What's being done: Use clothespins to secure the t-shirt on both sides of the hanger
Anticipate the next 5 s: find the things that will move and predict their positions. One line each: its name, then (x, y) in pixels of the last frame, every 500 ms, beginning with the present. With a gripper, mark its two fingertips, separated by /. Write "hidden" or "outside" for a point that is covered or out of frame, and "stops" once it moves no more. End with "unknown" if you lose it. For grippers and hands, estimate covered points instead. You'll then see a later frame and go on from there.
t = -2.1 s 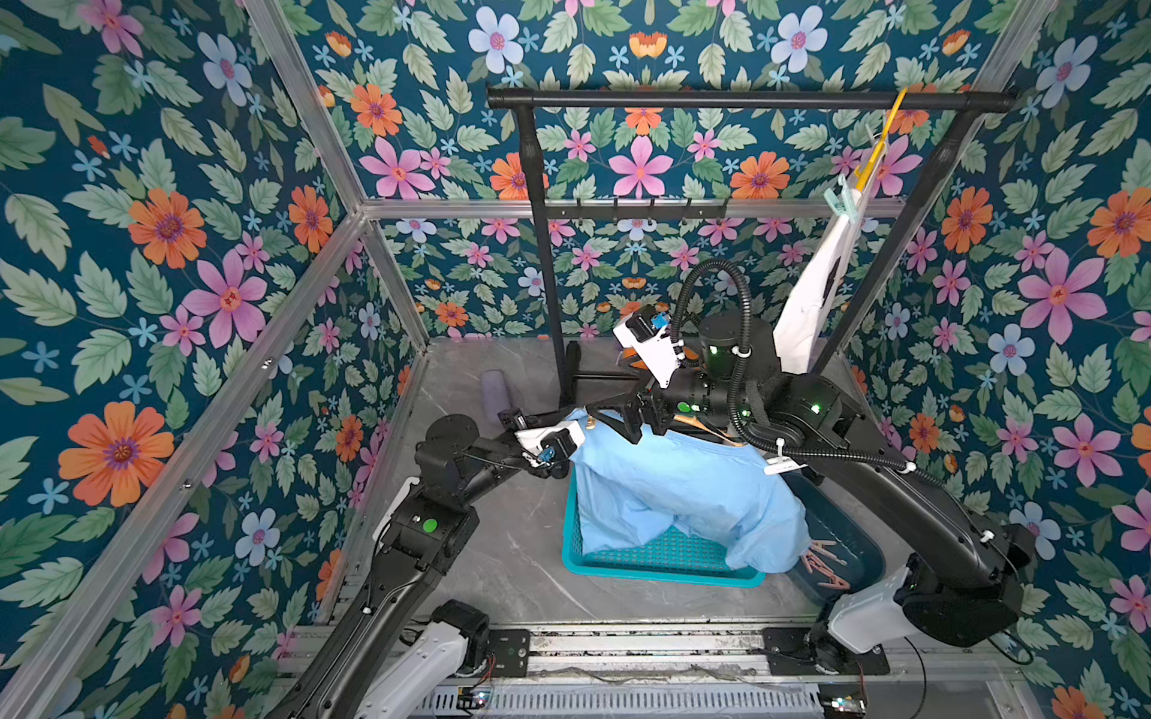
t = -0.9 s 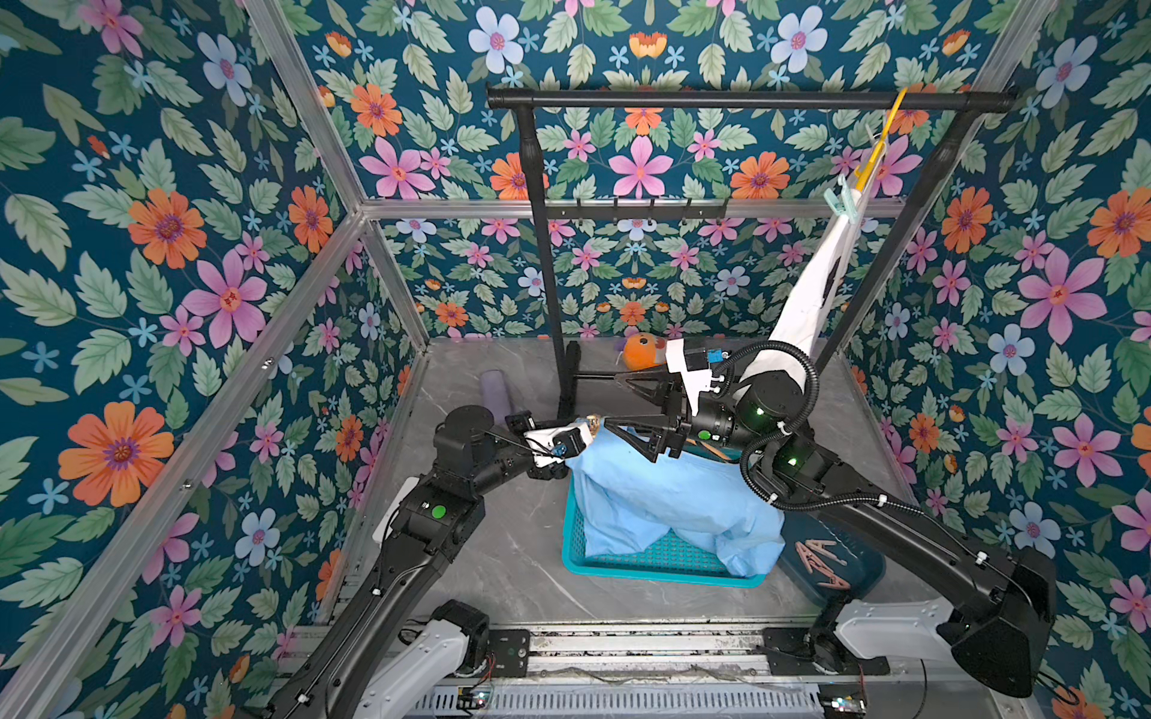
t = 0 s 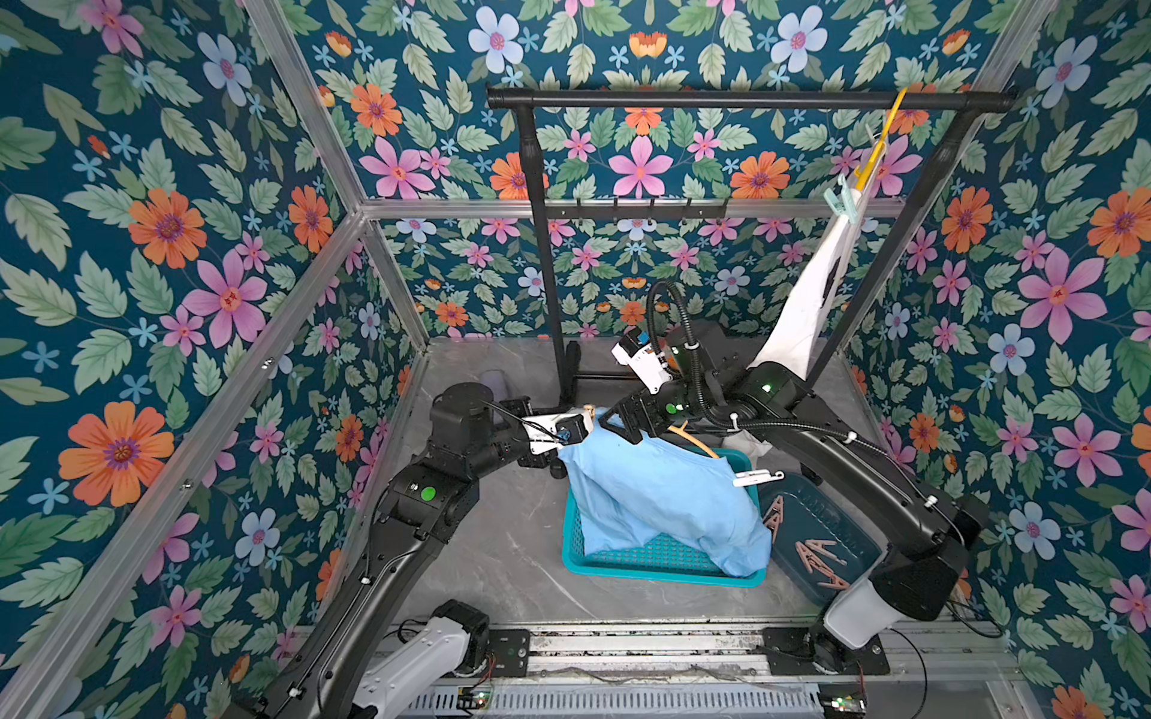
light blue t-shirt: (662, 496) (665, 498) (665, 500) (668, 498) (682, 484) (689, 476) (691, 475) (690, 453) (685, 373) (678, 307) (671, 297)
wooden hanger: (665, 442) (667, 442) (669, 449) (673, 446) (689, 425) (698, 421) (698, 413) (708, 380) (732, 289) (720, 219) (700, 200)
peach clothespin: (586, 415) (588, 415) (593, 424) (596, 423) (601, 403) (603, 394) (599, 384) (606, 331) (644, 206) (658, 122) (659, 113)
white clothespin: (757, 476) (757, 476) (756, 492) (760, 492) (790, 479) (815, 492) (826, 498) (836, 489) (831, 434) (776, 355) (729, 322)
robot's left gripper: (575, 408)/(577, 413) (578, 410)/(579, 415) (579, 417)/(581, 422) (582, 419)/(583, 424) (591, 394)/(593, 399) (595, 384)/(597, 389) (591, 369)/(593, 374) (558, 298)/(596, 358) (506, 297)/(567, 346) (507, 305)/(566, 349) (562, 298)/(597, 332)
robot's right gripper: (600, 422)/(630, 399) (593, 421)/(626, 402) (578, 395)/(609, 378) (630, 330)/(662, 302) (731, 442)/(762, 402) (730, 470)/(754, 440) (724, 455)/(725, 451) (728, 434)/(730, 430) (755, 337)/(758, 334) (724, 269)/(728, 269) (691, 232)/(696, 233)

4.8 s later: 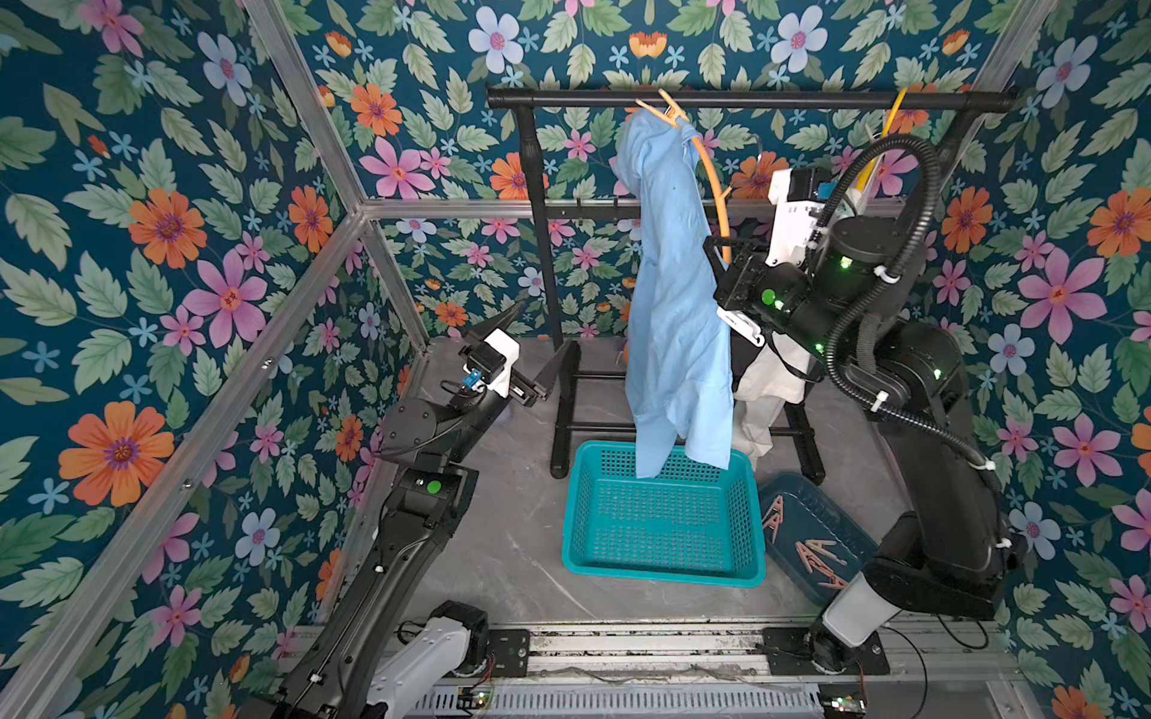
light blue t-shirt: (678, 297) (660, 297) (665, 305) (662, 302) (668, 302) (672, 297) (673, 311) (664, 325) (649, 299) (656, 271) (660, 260)
wooden hanger: (707, 201) (689, 198) (695, 215) (689, 212) (695, 215) (703, 212) (710, 227) (690, 239) (668, 203) (673, 160) (669, 144)
peach clothespin: (664, 110) (651, 119) (671, 144) (676, 129) (688, 133) (697, 128) (707, 146) (690, 164) (667, 129) (676, 80) (666, 61)
white clothespin: (741, 325) (710, 316) (703, 329) (678, 325) (679, 327) (685, 329) (686, 338) (669, 327) (652, 281) (654, 238) (655, 219)
robot's left gripper: (524, 303)/(569, 338) (610, 309)/(638, 342) (659, 332)/(694, 373) (666, 342)/(697, 367) (662, 337)/(679, 348) (671, 332)/(676, 335) (674, 340)/(680, 344) (667, 340)/(672, 343) (640, 284)/(645, 286) (651, 253)/(657, 256) (653, 228)/(658, 230)
robot's right gripper: (706, 241)/(711, 242) (685, 238)/(690, 239) (694, 251)/(699, 253) (673, 248)/(678, 250) (681, 249)/(686, 252) (687, 253)/(691, 255) (682, 253)/(701, 262) (683, 239)/(725, 257) (773, 290)/(806, 298) (774, 358)/(812, 365) (781, 390)/(818, 402)

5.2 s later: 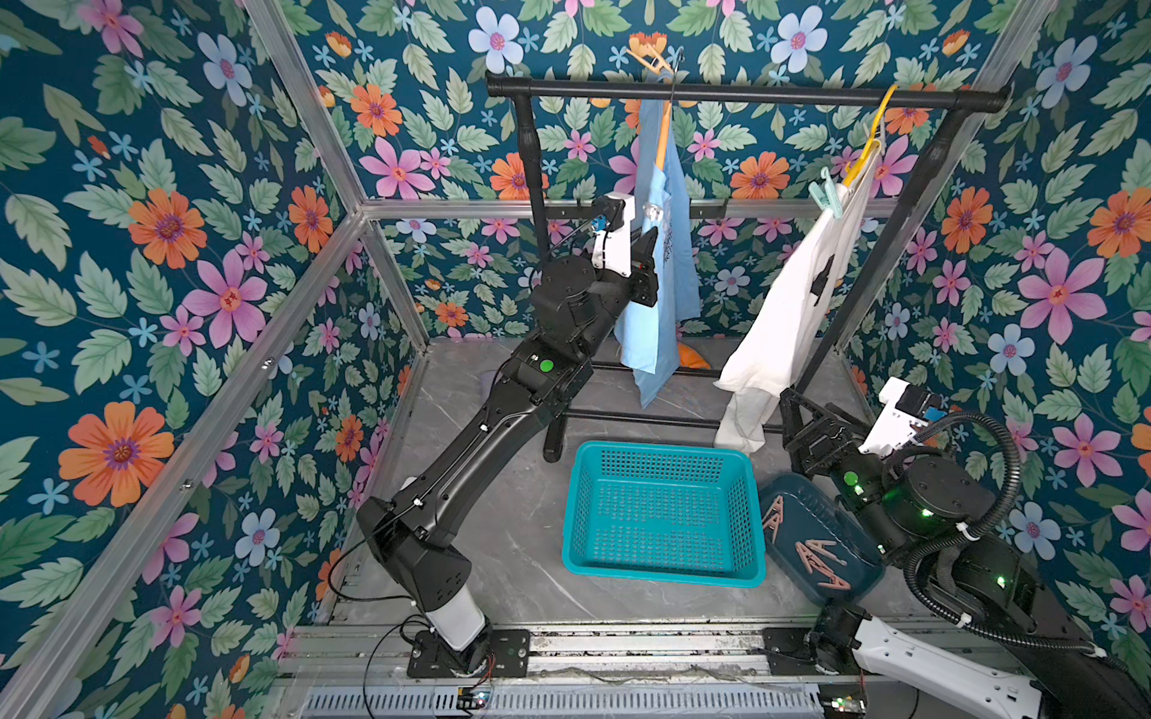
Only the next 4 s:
wooden hanger: (662, 142) (662, 149) (641, 159) stops
peach clothespin: (653, 61) (647, 90) (628, 109) (610, 117) stops
robot's left gripper: (650, 228)/(655, 230) (649, 238)/(655, 239) (630, 255)/(651, 259) (605, 251)/(668, 268) (495, 373)/(551, 376) (430, 446)/(475, 429) (439, 451)/(484, 439) (445, 440)/(489, 431) (446, 440)/(490, 431)
robot's right gripper: (779, 391)/(816, 405) (778, 396)/(816, 411) (776, 401)/(813, 415) (783, 403)/(824, 414) (792, 418)/(857, 420) (807, 449)/(855, 465) (776, 444)/(819, 453) stops

